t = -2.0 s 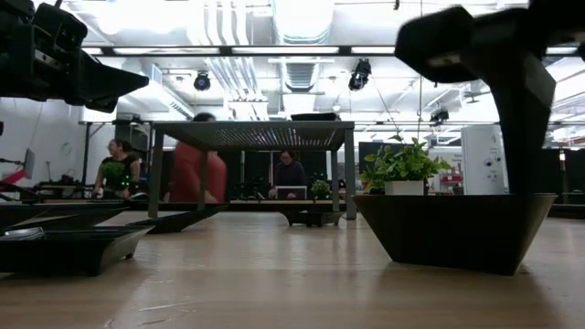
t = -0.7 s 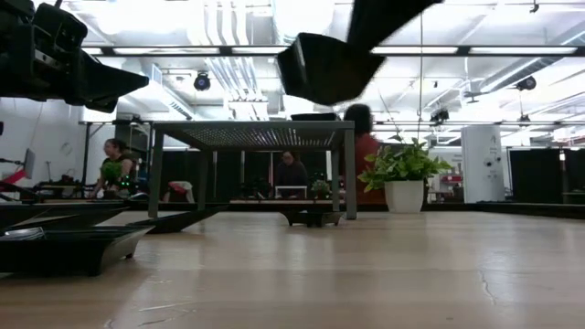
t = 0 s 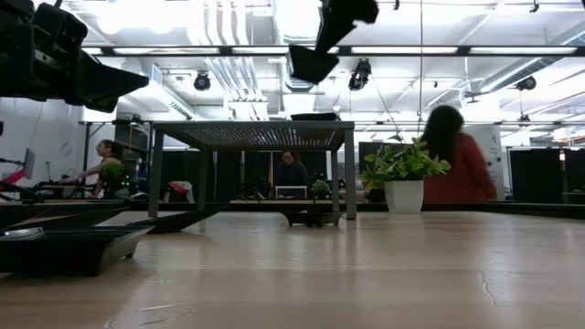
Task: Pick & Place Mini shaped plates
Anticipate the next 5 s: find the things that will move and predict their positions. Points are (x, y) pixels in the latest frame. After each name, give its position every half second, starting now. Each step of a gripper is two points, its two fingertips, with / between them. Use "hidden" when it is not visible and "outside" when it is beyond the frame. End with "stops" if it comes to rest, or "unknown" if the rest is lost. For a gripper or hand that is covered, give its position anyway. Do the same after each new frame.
deep black mini dish: (313, 64) (318, 98) (313, 101) (313, 109) (314, 116) stops
robot's right gripper: (316, 58)/(316, 58) (319, 93)/(319, 93) (316, 99)/(316, 99) (314, 100)/(314, 100) (314, 101)/(314, 98) (306, 93)/(306, 91) (325, 81)/(323, 81) (389, 44)/(383, 46) outside outside outside

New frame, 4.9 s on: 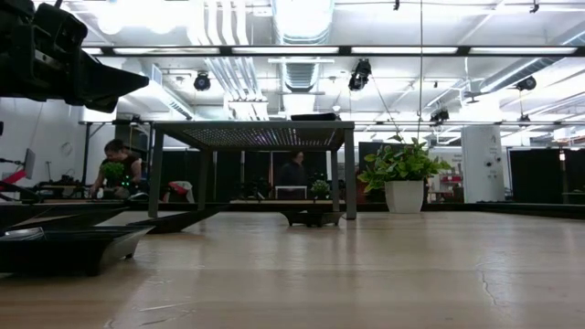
rectangular black mini plate: hidden hidden hidden hidden hidden hidden (569, 156) (543, 122) (517, 87) (428, 74) (323, 65)
robot's right gripper: outside outside outside outside outside outside outside outside outside (388, 38)/(388, 38) (285, 44)/(285, 44)

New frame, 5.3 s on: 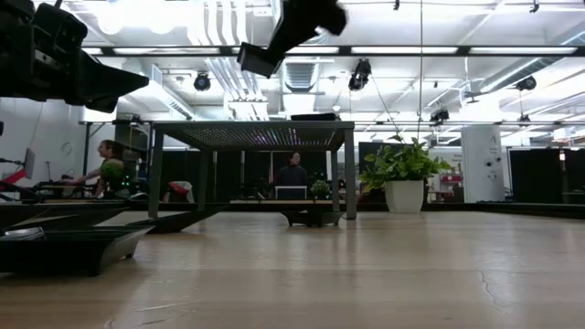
rectangular black mini plate: (260, 60) (271, 94) (271, 107) (274, 112) (277, 115) (275, 117) stops
robot's right gripper: (268, 58)/(268, 58) (274, 92)/(274, 92) (275, 105)/(275, 105) (279, 114)/(279, 114) (281, 116)/(281, 116) (281, 116)/(281, 114) (281, 115)/(282, 111) (283, 109)/(283, 105) (277, 99)/(277, 95) (289, 102)/(288, 98) (321, 129)/(316, 128)

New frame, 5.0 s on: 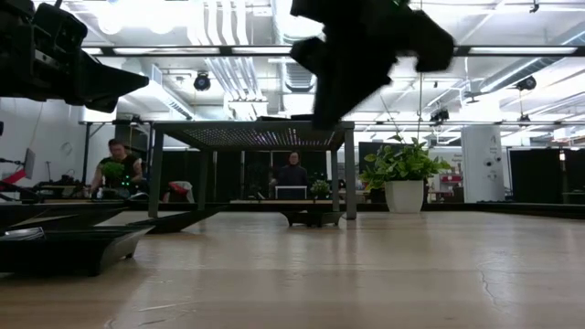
robot's right gripper: (321, 129)/(316, 128) (334, 181)/(321, 173) (338, 205)/(328, 197) (337, 210)/(329, 203) (333, 209)/(326, 203) (338, 215)/(329, 207) (341, 222)/(334, 216) (334, 218)/(326, 210) (332, 217)/(325, 210) (332, 217)/(329, 214) (323, 209)/(323, 209)

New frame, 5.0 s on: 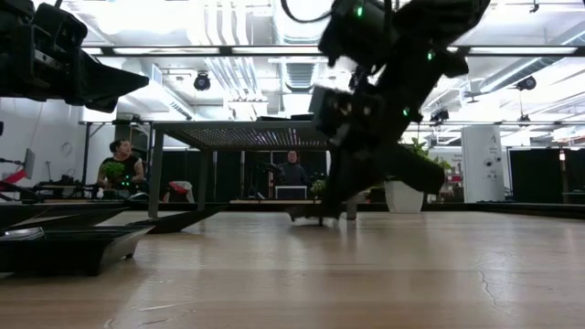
shallow footed black mini plate: (313, 213) (284, 173) (275, 133) (266, 93) (269, 101) (273, 108) (273, 116) stops
robot's right gripper: (323, 209)/(323, 209) (295, 158)/(295, 158) (267, 87)/(267, 87) (273, 86)/(273, 86) (279, 101)/(279, 101) (277, 104)/(277, 104) (275, 106)/(274, 103) (272, 79)/(271, 73) (273, 27)/(270, 24) (297, 24)/(295, 23) (327, 14)/(323, 14)

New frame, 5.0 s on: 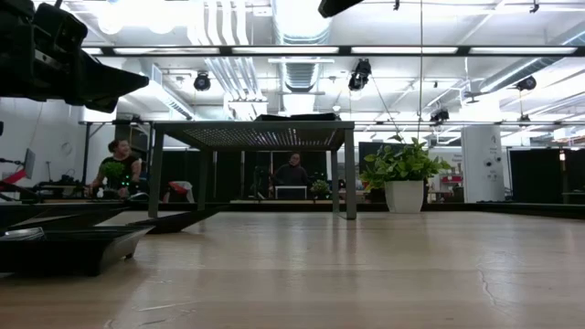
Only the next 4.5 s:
robot's right gripper: (327, 14)/(323, 14) (336, 3)/(332, 5) (346, 11)/(342, 12) (349, 14)/(345, 15) (310, 29)/(305, 29) (224, 112)/(219, 104) (183, 158)/(180, 146) (124, 98)/(128, 102) (66, 114)/(92, 119) (6, 198)/(54, 187)

